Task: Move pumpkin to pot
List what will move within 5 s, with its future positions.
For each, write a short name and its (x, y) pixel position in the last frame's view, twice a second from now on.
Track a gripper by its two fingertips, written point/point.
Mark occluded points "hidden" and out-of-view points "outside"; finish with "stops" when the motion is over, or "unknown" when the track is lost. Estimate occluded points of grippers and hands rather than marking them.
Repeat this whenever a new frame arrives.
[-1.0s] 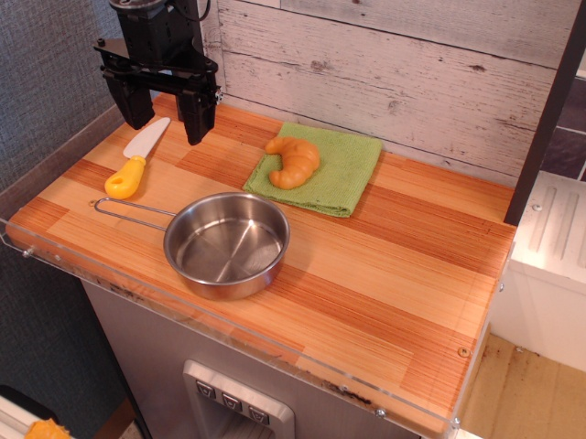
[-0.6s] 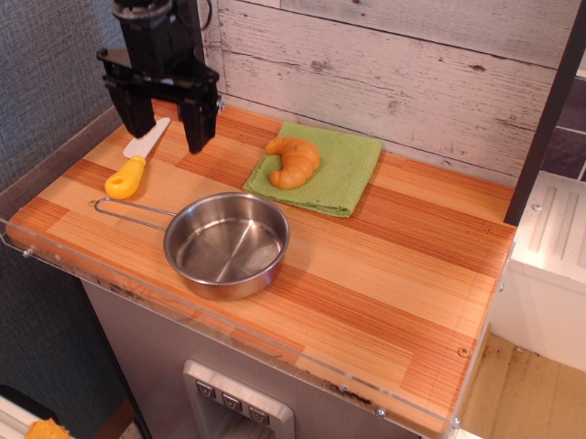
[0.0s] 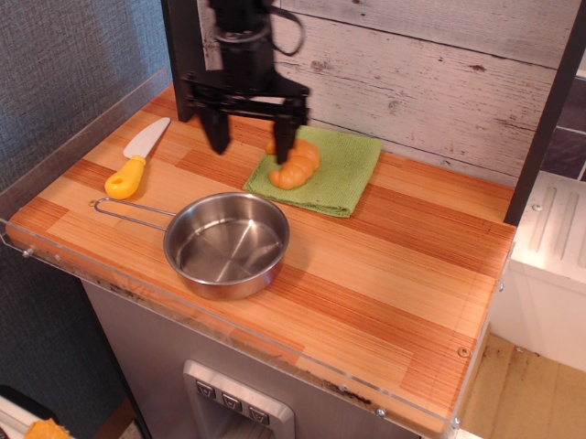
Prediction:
orange toy croissant: (295, 162) (294, 162) (292, 161) (285, 155) (287, 142) (251, 173) (223, 214) (206, 247) (214, 260) stops
steel pot with handle: (225, 244) (225, 244) (225, 244) (225, 244) (225, 244) (225, 244) (225, 244) (224, 245) (219, 251) (216, 252) (213, 252)
black robot gripper: (221, 152)/(281, 163) (258, 152)/(317, 164) (266, 158)/(320, 173) (270, 159)/(312, 171) (272, 145)/(315, 157) (237, 174)/(281, 189) (209, 213)/(251, 232) (189, 244)/(232, 266) (177, 241)/(230, 268) (180, 206)/(233, 233) (183, 171)/(237, 198)

